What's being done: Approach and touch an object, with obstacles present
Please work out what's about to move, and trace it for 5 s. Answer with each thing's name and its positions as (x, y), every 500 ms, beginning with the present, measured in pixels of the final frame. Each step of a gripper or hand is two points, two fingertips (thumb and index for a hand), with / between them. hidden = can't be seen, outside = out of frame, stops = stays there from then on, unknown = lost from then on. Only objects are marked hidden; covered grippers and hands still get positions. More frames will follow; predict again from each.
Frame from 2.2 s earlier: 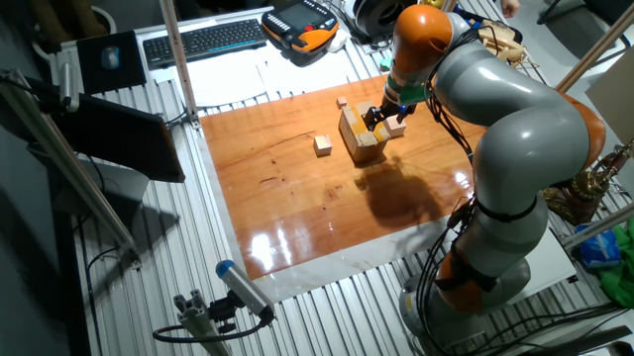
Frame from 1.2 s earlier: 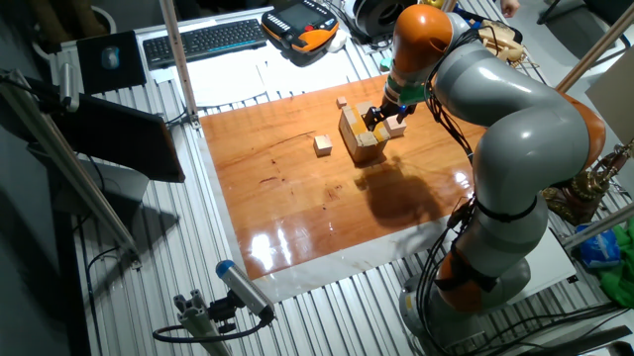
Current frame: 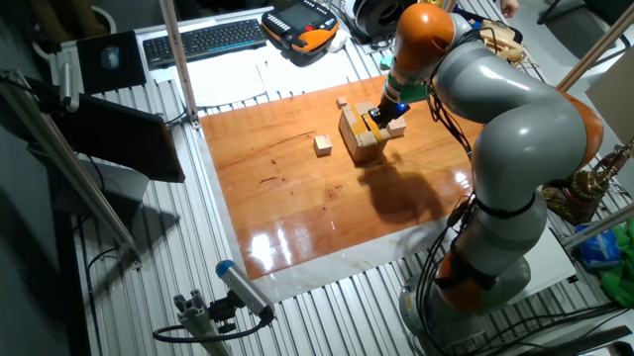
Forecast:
gripper: (378, 127)/(382, 126) (376, 126)/(376, 126) (366, 128)/(366, 128) (357, 135)/(357, 135) (353, 140)/(353, 140) (353, 139)/(353, 139) (353, 140)/(353, 140) (353, 140)/(353, 140) (341, 143)/(341, 143) (331, 139)/(331, 139) (324, 135)/(324, 135)

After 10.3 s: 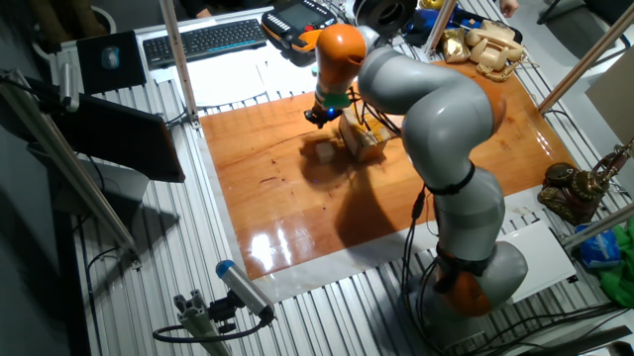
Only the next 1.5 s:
human hand on the left: (210, 16)/(204, 21) (210, 16)/(204, 21) (210, 16)/(204, 21) (232, 11)/(227, 17)
gripper: (319, 125)/(319, 125) (326, 114)/(326, 114) (338, 107)/(338, 107) (344, 110)/(344, 110)

